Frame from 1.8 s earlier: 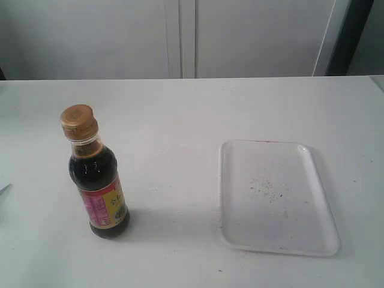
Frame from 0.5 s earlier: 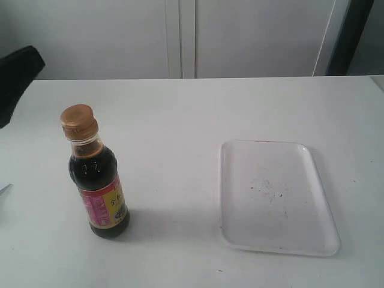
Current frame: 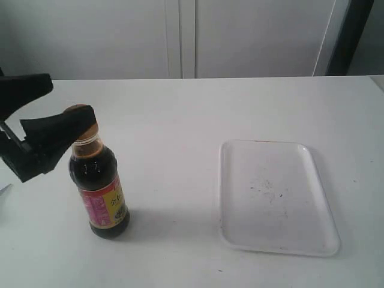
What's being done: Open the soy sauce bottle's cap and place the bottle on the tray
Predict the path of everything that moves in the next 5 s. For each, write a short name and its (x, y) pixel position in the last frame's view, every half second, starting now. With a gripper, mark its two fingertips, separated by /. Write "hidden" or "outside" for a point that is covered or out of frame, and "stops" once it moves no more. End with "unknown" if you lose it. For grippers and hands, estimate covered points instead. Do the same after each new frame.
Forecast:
soy sauce bottle with brown flip cap: (97, 175) (97, 175) (97, 175) (97, 175) (101, 174) (103, 174) (105, 174) stops
robot's left gripper: (56, 83)/(93, 111) (73, 108)/(108, 126) (103, 132)/(134, 158) (108, 153)/(139, 177) (115, 167)/(141, 189) (120, 173)/(139, 193) (122, 174)/(141, 198) stops
robot's right gripper: outside outside outside outside outside outside outside outside outside (270, 34)/(270, 34) (189, 80)/(189, 80)

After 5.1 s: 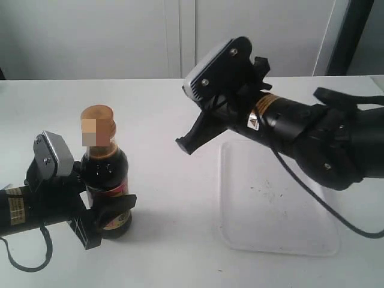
robot's right gripper: (182, 89)/(182, 88) (152, 98)/(152, 98) (125, 100)/(125, 100) (109, 102)/(109, 102) (108, 95)/(108, 95) (102, 104)/(102, 104) (101, 104)/(101, 104) (114, 101)/(114, 101) (111, 108)/(112, 108) (71, 105)/(71, 105) (63, 96)/(63, 96)

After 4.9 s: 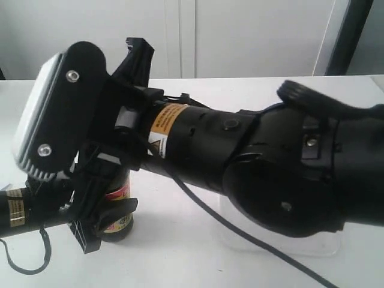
soy sauce bottle with brown flip cap: (107, 178) (107, 179) (107, 179) (107, 179) (107, 178) (103, 170) (105, 151) (141, 125) (208, 119) (248, 131) (265, 140)
robot's left gripper: (125, 176)/(142, 202) (125, 176)/(142, 202) (125, 176)/(142, 202) (125, 176)/(142, 202) (124, 176)/(141, 201) (120, 173)/(138, 197) (109, 146)/(131, 169) (147, 118)/(171, 140) (224, 122)/(250, 143) (264, 120)/(292, 140) (273, 138)/(300, 160)
robot's right gripper: (48, 104)/(48, 104) (139, 65)/(139, 65) (199, 83)/(199, 83) (262, 87)/(262, 87) (338, 91)/(338, 91) (350, 90)/(350, 90) (346, 88)/(346, 88) (343, 83)/(343, 83) (351, 95)/(351, 95) (355, 109)/(355, 109) (355, 105)/(355, 105)

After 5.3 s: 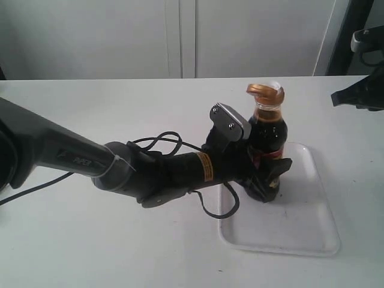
soy sauce bottle with brown flip cap: (266, 141) (270, 139) (274, 137) (272, 139) (272, 137) (269, 142) stops
robot's left gripper: (271, 141)/(298, 161) (268, 141)/(296, 157) (274, 142)/(304, 160) (272, 139)/(314, 169) (266, 108)/(312, 138) (269, 73)/(320, 104) (267, 29)/(326, 59) (195, 47)/(198, 48) (99, 50)/(102, 51) (41, 64)/(43, 65) outside
robot's right gripper: (355, 105)/(355, 105) (354, 105)/(354, 105) (354, 105)/(355, 105) (354, 104)/(354, 104) (354, 103)/(354, 103) (354, 103)/(354, 103) (354, 103)/(354, 103) (360, 93)/(360, 93) (380, 71)/(380, 71) (375, 57)/(375, 57) (381, 65)/(381, 65)

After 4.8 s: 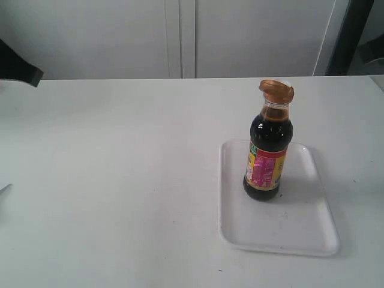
robot's left gripper: (7, 66)/(10, 66) outside outside outside outside outside outside outside outside outside outside
robot's right gripper: (380, 57)/(380, 57) outside outside outside outside outside stops

